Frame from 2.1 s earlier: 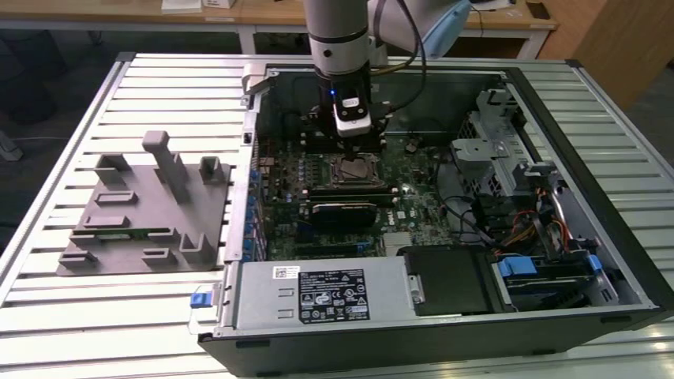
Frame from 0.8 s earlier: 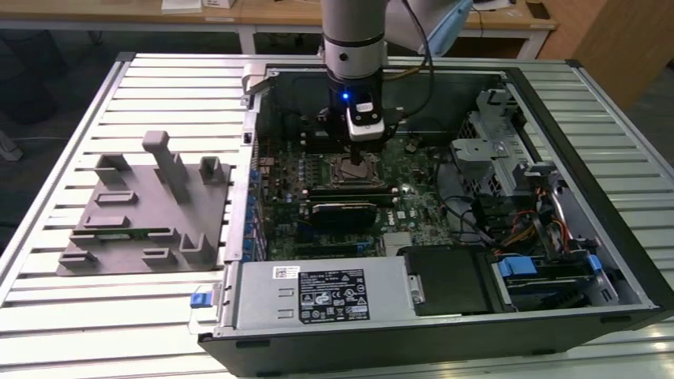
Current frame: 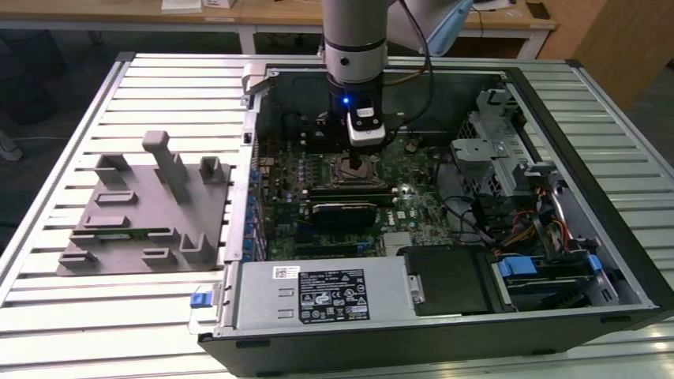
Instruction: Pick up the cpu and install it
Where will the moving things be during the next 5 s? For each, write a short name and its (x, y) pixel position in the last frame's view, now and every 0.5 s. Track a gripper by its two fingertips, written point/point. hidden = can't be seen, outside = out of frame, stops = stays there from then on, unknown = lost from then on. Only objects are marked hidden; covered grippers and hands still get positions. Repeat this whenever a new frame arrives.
gripper: (356, 166)/(356, 166) (356, 166)/(356, 166) (356, 166)/(356, 166) (357, 162)/(356, 162) (357, 159)/(357, 159) (359, 159)/(358, 158) (359, 159)/(359, 158) (359, 159)/(359, 158) (359, 158)/(359, 158) (360, 155)/(359, 155) (360, 152)/(360, 152)

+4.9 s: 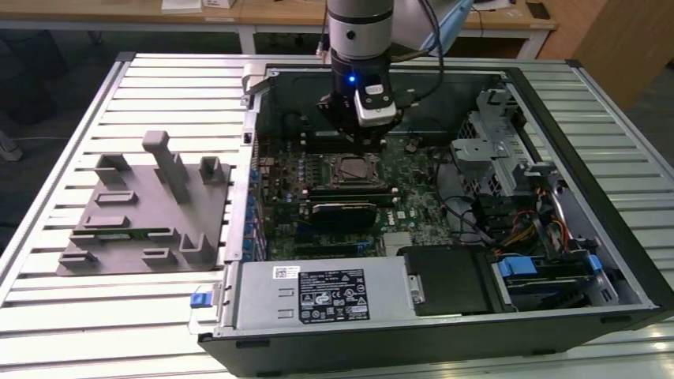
gripper: (360, 152)/(360, 152) (360, 152)/(360, 152) (360, 152)/(360, 152) (361, 154)/(360, 154) (361, 156)/(361, 156) (361, 159)/(361, 159) (362, 161)/(361, 161) (362, 164)/(362, 164) (362, 165)/(361, 164) stops

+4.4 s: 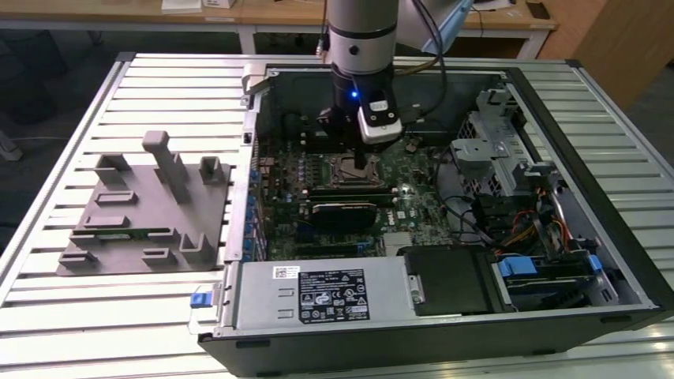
gripper: (361, 166)/(361, 166) (360, 169)/(360, 169) (359, 171)/(359, 171) (358, 172)/(358, 172) (358, 173)/(357, 173) (357, 174)/(357, 174) (356, 175)/(355, 175) (355, 176)/(354, 176) (351, 178)/(351, 178) (347, 180)/(347, 180) (346, 181)/(346, 181)

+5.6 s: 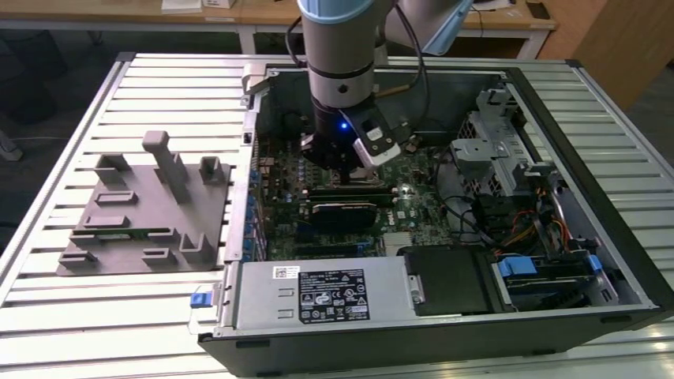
gripper: (345, 180)/(345, 180) (342, 182)/(342, 182) (341, 183)/(340, 183) (340, 186)/(340, 186) (340, 185)/(340, 185) (340, 186)/(339, 186) (335, 186)/(335, 186) stops

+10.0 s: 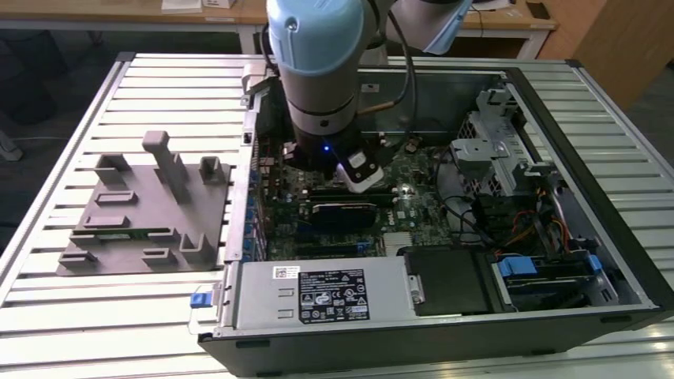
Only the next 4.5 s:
gripper: (329, 174)/(329, 174) (330, 173)/(330, 173) (334, 174)/(334, 174) (341, 174)/(340, 174) (344, 171)/(343, 171) (347, 169)/(347, 169) (352, 168)/(352, 168) (357, 166)/(356, 166) stops

